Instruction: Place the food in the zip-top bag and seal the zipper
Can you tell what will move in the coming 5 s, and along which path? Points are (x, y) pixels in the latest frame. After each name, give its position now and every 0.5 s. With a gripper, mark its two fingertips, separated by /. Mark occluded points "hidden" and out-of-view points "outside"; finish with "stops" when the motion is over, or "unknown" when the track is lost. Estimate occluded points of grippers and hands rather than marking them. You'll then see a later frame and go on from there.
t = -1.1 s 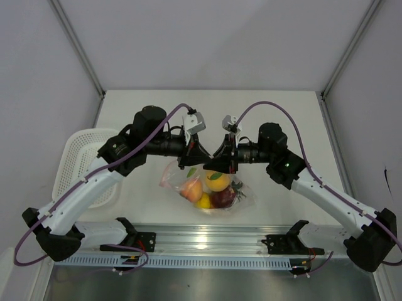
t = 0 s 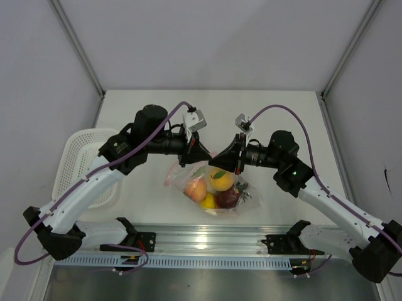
clear zip-top bag of toy fruit: (214, 187) (214, 184) (213, 184) (204, 186) (200, 188) (200, 189) (201, 187) (203, 185) (196, 187) (197, 187) (201, 186)
robot's left gripper: (211, 157)/(211, 157) (206, 163)/(206, 163) (204, 167)/(204, 167) (207, 161)/(207, 161) (208, 163)/(208, 163) (208, 164)/(208, 164) (207, 163)/(207, 163) (197, 166)/(197, 166) (194, 168)/(194, 168) (199, 166)/(199, 166) (198, 163)/(198, 163)
robot's right gripper: (209, 161)/(209, 161) (216, 151)/(216, 151) (215, 162)/(215, 149) (210, 170)/(209, 156) (205, 171)/(205, 168) (205, 172)/(205, 172) (208, 167)/(208, 167) (212, 162)/(212, 162) (208, 172)/(208, 163) (201, 168)/(201, 167) (204, 162)/(204, 162)

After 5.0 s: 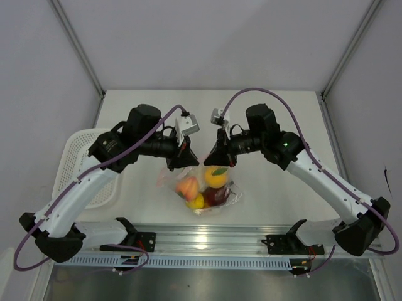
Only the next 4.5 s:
clear zip-top bag of toy fruit: (202, 186) (203, 179) (204, 180) (204, 179) (203, 184) (227, 160) (251, 138) (272, 130) (277, 129) (280, 129)
robot's left gripper: (198, 163)/(198, 163) (187, 168)/(187, 169) (180, 170)/(181, 171) (172, 173)/(172, 174) (173, 170)/(174, 171) (165, 145)/(183, 161) (158, 153)/(174, 172) (164, 161)/(177, 180) (170, 162)/(182, 180) (181, 165)/(193, 176)
robot's right gripper: (204, 162)/(204, 162) (217, 159)/(217, 159) (223, 153)/(223, 153) (226, 152)/(226, 152) (220, 159)/(220, 159) (244, 139)/(244, 139) (283, 114)/(283, 114) (300, 112)/(305, 117) (305, 104)/(321, 117) (247, 145)/(268, 148)

